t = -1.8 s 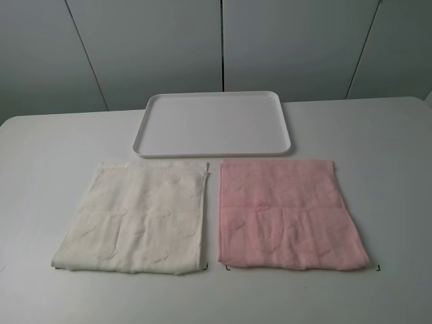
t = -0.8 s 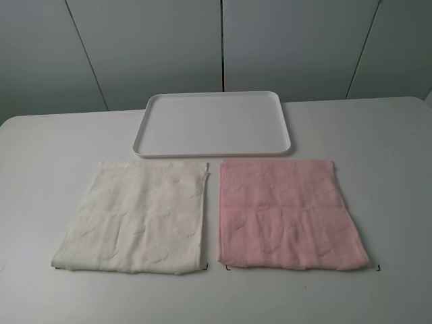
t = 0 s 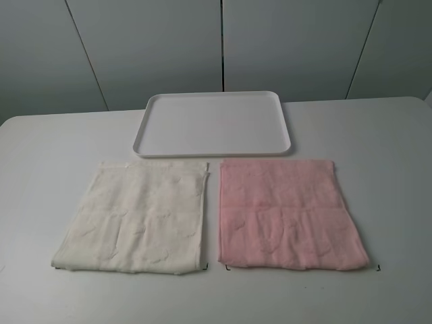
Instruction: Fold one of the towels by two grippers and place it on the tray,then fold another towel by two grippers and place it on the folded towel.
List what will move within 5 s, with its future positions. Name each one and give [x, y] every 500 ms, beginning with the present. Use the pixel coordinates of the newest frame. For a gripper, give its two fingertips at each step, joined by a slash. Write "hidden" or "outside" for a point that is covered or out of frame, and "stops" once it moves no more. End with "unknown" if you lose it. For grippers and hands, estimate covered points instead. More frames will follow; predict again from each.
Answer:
left gripper: outside outside outside outside outside outside [31, 271]/[39, 236] [34, 278]/[43, 242] [40, 288]/[51, 250] [42, 291]/[54, 253] [43, 294]/[56, 255]
right gripper: outside outside outside outside outside outside [231, 248]/[239, 217] [225, 268]/[231, 233] [215, 302]/[218, 261] [209, 309]/[212, 267] [206, 309]/[209, 267]

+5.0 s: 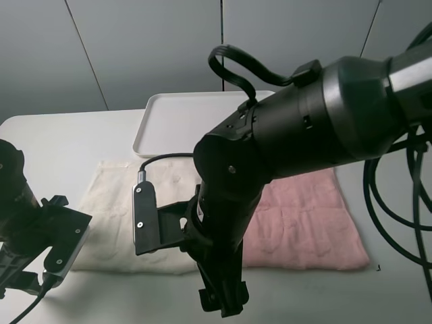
cream towel: [137, 217] [137, 217] [137, 217] [137, 217] [137, 219] [138, 221] [138, 223] [140, 222] [144, 213] [147, 202] [150, 191]
left gripper: [43, 294]/[57, 255] [43, 294]/[57, 255] [43, 294]/[57, 255] [43, 294]/[57, 255] [51, 286]/[61, 259] [59, 277]/[64, 263] [64, 270]/[67, 265] [69, 259]/[71, 256] [76, 241]/[77, 238] [81, 220]/[82, 216] [87, 197]/[87, 193]
right gripper: [205, 308]/[209, 267] [199, 309]/[203, 264] [193, 309]/[197, 262] [187, 310]/[192, 260] [187, 295]/[191, 261] [188, 279]/[190, 262] [187, 269]/[188, 264] [189, 262]/[189, 258] [193, 242]/[193, 238] [197, 219]/[198, 215] [200, 197]/[202, 193]

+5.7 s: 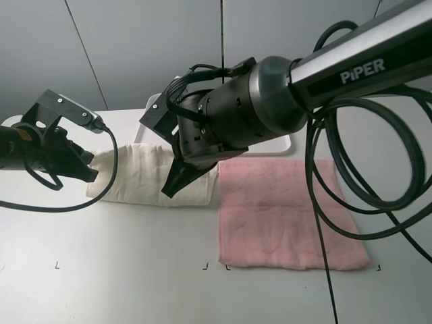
cream towel: [153, 176] [155, 179] [157, 182] [157, 182] [157, 182] [156, 183] [151, 185] [138, 189] stops
left gripper: [95, 164]/[94, 159] [84, 161]/[99, 160] [73, 158]/[103, 161] [79, 177]/[109, 178] [75, 183]/[105, 184] [73, 186]/[104, 187] [67, 191]/[98, 193] [52, 193]/[84, 198] stops
right gripper: [206, 165]/[209, 161] [194, 172]/[213, 155] [183, 180]/[217, 150] [185, 179]/[219, 149] [182, 177]/[216, 148] [184, 184]/[216, 153] [185, 188]/[219, 156] [175, 189]/[216, 166] [167, 198]/[210, 183] [165, 196]/[204, 183] [172, 196]/[201, 186]

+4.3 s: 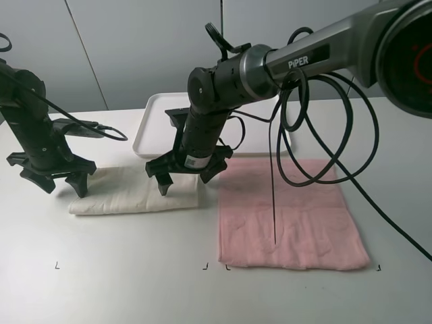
cream towel: [137, 189] [137, 189] [138, 189] [138, 188] [128, 187] [111, 190] [103, 193] [101, 194] [102, 192] stops
left gripper: [51, 193]/[83, 198] [52, 192]/[83, 197] [53, 191]/[84, 196] [53, 191]/[84, 196] [53, 190]/[84, 195] [53, 190]/[84, 194] [53, 190]/[84, 194] [53, 190]/[85, 194] [52, 174]/[84, 178] [49, 158]/[82, 162] [43, 154]/[76, 157]
right gripper: [163, 195]/[205, 182] [168, 197]/[203, 185] [180, 194]/[196, 188] [183, 190]/[189, 186] [164, 182]/[170, 178] [130, 178]/[136, 176] [102, 183]/[108, 182] [96, 190]/[102, 189] [98, 190]/[104, 190] [98, 188]/[107, 189] [81, 182]/[106, 188]

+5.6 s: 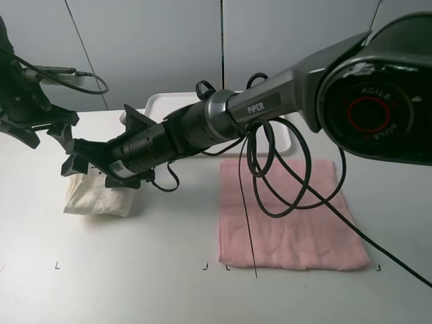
cream towel: [100, 188] [100, 188] [100, 187] [100, 187] [100, 184] [100, 180] [127, 132] [185, 113] [199, 121] stops
left gripper: [36, 148]/[70, 151] [37, 148]/[70, 151] [38, 148]/[71, 151] [38, 148]/[72, 151] [38, 148]/[72, 150] [38, 148]/[72, 150] [38, 150]/[72, 152] [38, 150]/[72, 152] [38, 150]/[71, 152] [36, 152]/[70, 154] [55, 164]/[82, 166]
right gripper: [63, 175]/[106, 186] [76, 180]/[118, 190] [90, 185]/[130, 194] [103, 190]/[135, 197] [112, 188]/[127, 191] [114, 183]/[119, 185] [141, 128]/[146, 129] [196, 110]/[201, 112] [195, 111]/[227, 120] [214, 105]/[253, 101] [255, 116]/[293, 100]

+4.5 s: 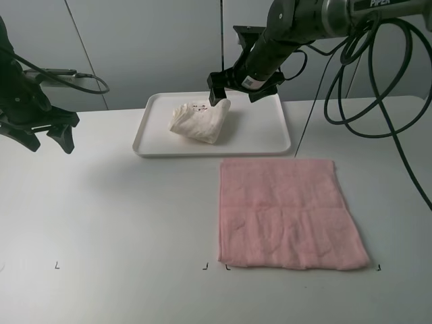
left gripper: [36, 151]/[70, 153] [51, 164]/[80, 166] [139, 186]/[143, 173] [178, 223]/[181, 201] [216, 260]/[219, 229] [222, 278]/[225, 243] [223, 282]/[226, 248] [224, 286]/[226, 252] stops
right gripper: [213, 105]/[251, 102] [252, 114]/[291, 98] [311, 175]/[333, 156] [341, 221]/[348, 193] [371, 266]/[363, 230] [377, 287]/[368, 249] [376, 292]/[366, 252] [375, 297]/[363, 255] [375, 305]/[359, 258] [367, 299]/[354, 259] [354, 277]/[349, 259]

